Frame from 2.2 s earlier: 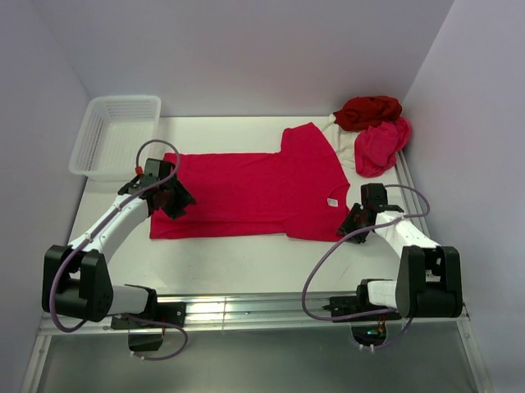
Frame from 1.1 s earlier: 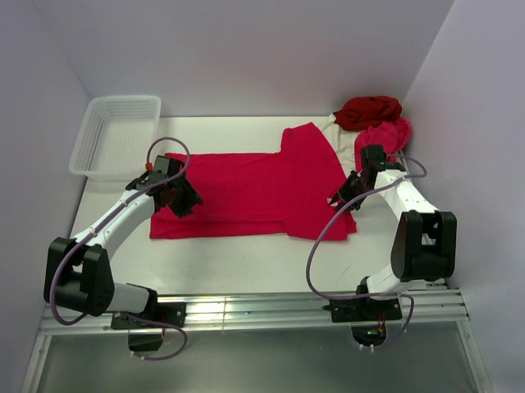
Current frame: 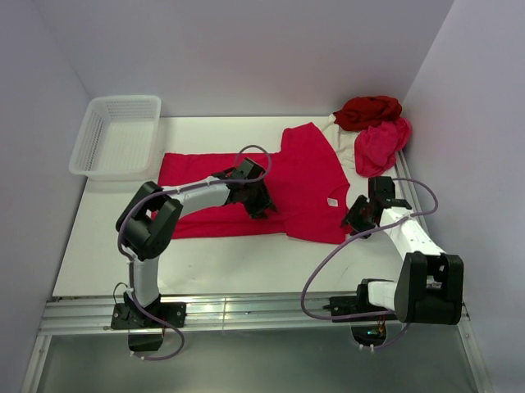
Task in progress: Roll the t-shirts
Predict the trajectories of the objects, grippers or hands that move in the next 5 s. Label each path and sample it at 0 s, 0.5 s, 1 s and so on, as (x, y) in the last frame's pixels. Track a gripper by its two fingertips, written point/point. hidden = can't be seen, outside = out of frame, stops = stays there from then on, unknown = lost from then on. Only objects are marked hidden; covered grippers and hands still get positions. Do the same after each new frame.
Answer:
robot's left gripper: (268, 216)/(278, 211) (277, 216)/(285, 210) (277, 216)/(285, 211) (275, 217)/(284, 211) (274, 215)/(283, 210) (275, 211)/(285, 205) (260, 198)/(270, 192) (232, 212)/(242, 206) (229, 218)/(239, 212) (228, 218)/(238, 213) (242, 221)/(252, 216)
robot's right gripper: (342, 226)/(351, 233) (338, 232)/(344, 237) (337, 229)/(337, 229) (328, 212)/(328, 212) (325, 194)/(325, 194) (324, 173)/(328, 184) (329, 181)/(334, 189) (313, 211)/(320, 219) (309, 216)/(309, 216) (303, 185)/(305, 188) (310, 215)/(316, 222)

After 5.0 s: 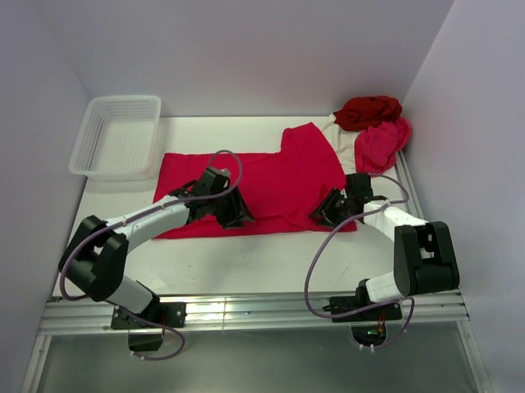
robot's left gripper: (244, 224)/(253, 219) (227, 234)/(237, 227) (211, 233)/(221, 226) (204, 232)/(213, 225) (175, 227)/(184, 218) (178, 242)/(182, 236) (176, 236)/(178, 232) (177, 233)/(177, 233) (170, 239)/(174, 233) (161, 235)/(171, 220) (157, 244)/(165, 229)
robot's right gripper: (310, 216)/(316, 222) (310, 214)/(311, 215) (301, 182)/(301, 182) (293, 171)/(298, 178) (278, 190)/(278, 190) (224, 224)/(224, 224) (216, 223)/(216, 223) (214, 212)/(214, 212) (216, 191)/(219, 192) (326, 187)/(337, 198) (346, 220)/(355, 232)

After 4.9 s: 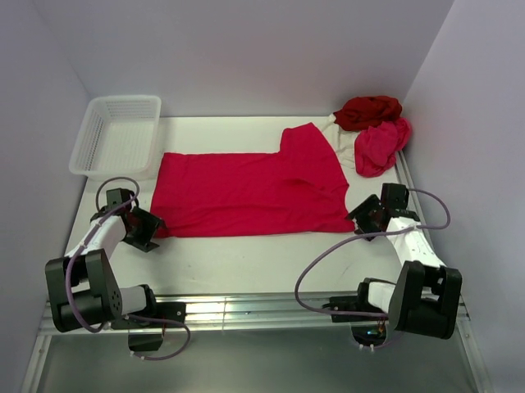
crimson t-shirt: (258, 189) (259, 191) (261, 199) (259, 203) stops
robot's left gripper: (157, 244)/(166, 229) (161, 236)/(162, 235) (160, 245)/(160, 245) (147, 258)/(156, 239) (146, 233)/(158, 213) (145, 233)/(157, 214) (145, 233)/(157, 213) (145, 232)/(157, 213) (145, 232)/(158, 213) (144, 229)/(157, 210) (143, 227)/(157, 208)
robot's right gripper: (346, 219)/(355, 231) (351, 227)/(351, 227) (358, 244)/(359, 246) (358, 209)/(363, 217) (329, 196)/(334, 202) (322, 196)/(327, 202) (323, 197)/(328, 202) (324, 199)/(329, 205) (326, 201)/(326, 201) (329, 198)/(329, 198) (325, 181)/(325, 181)

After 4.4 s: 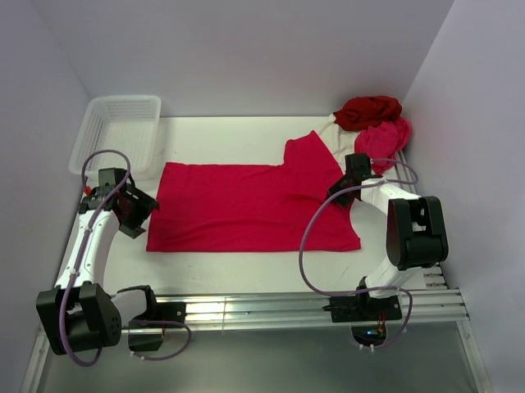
robot's left gripper: (144, 229)/(157, 210) (144, 227)/(157, 208) (142, 223)/(156, 204) (147, 183)/(163, 169) (171, 164)/(190, 156) (174, 165)/(192, 158) (175, 169)/(193, 162) (169, 169)/(187, 162) (173, 169)/(189, 163) (171, 169)/(179, 166) (175, 169)/(175, 169)
robot's right gripper: (328, 199)/(328, 199) (327, 186)/(327, 186) (323, 175)/(329, 181) (331, 137)/(337, 142) (321, 143)/(330, 147) (315, 128)/(324, 132) (311, 132)/(320, 137) (318, 140)/(326, 146) (322, 146)/(327, 149) (320, 145)/(323, 147) (318, 136)/(323, 139)

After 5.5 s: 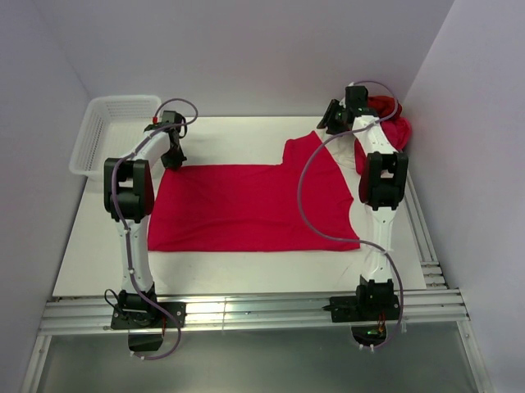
crimson t-shirt: (259, 203) (259, 203) (259, 203) (258, 202) (259, 205) (259, 207) (258, 209) (256, 210) stops
robot's left gripper: (174, 170)/(174, 170) (174, 168)/(174, 168) (174, 167)/(174, 167) (172, 164)/(172, 164) (170, 175)/(170, 175) (169, 173)/(169, 173) (167, 177)/(167, 177) (167, 183)/(167, 183) (164, 185)/(172, 182) (163, 175)/(176, 170) (163, 184)/(177, 179)
robot's right gripper: (318, 128)/(325, 132) (315, 139)/(321, 143) (318, 144)/(318, 144) (318, 138)/(318, 138) (327, 148)/(327, 148) (330, 144)/(330, 144) (335, 149)/(335, 149) (341, 158)/(341, 158) stops

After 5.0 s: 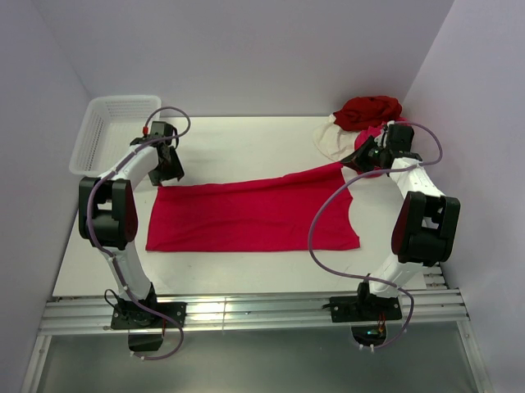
robot's left gripper: (163, 184)/(177, 180) (163, 189)/(176, 185) (164, 193)/(172, 190) (168, 191)/(168, 191) (165, 180)/(165, 180) (164, 170)/(164, 170) (164, 178)/(164, 178) (160, 184)/(160, 184) (161, 190)/(161, 190) (160, 191)/(160, 191) (160, 204)/(160, 204)
robot's right gripper: (342, 162)/(342, 162) (341, 162)/(341, 162) (341, 161)/(341, 161) (340, 161)/(340, 161) (342, 161)/(342, 161) (342, 160)/(342, 160) (343, 162)/(343, 162) (342, 176)/(342, 176) (345, 181)/(345, 181) (344, 191)/(344, 191) (343, 207)/(343, 207)

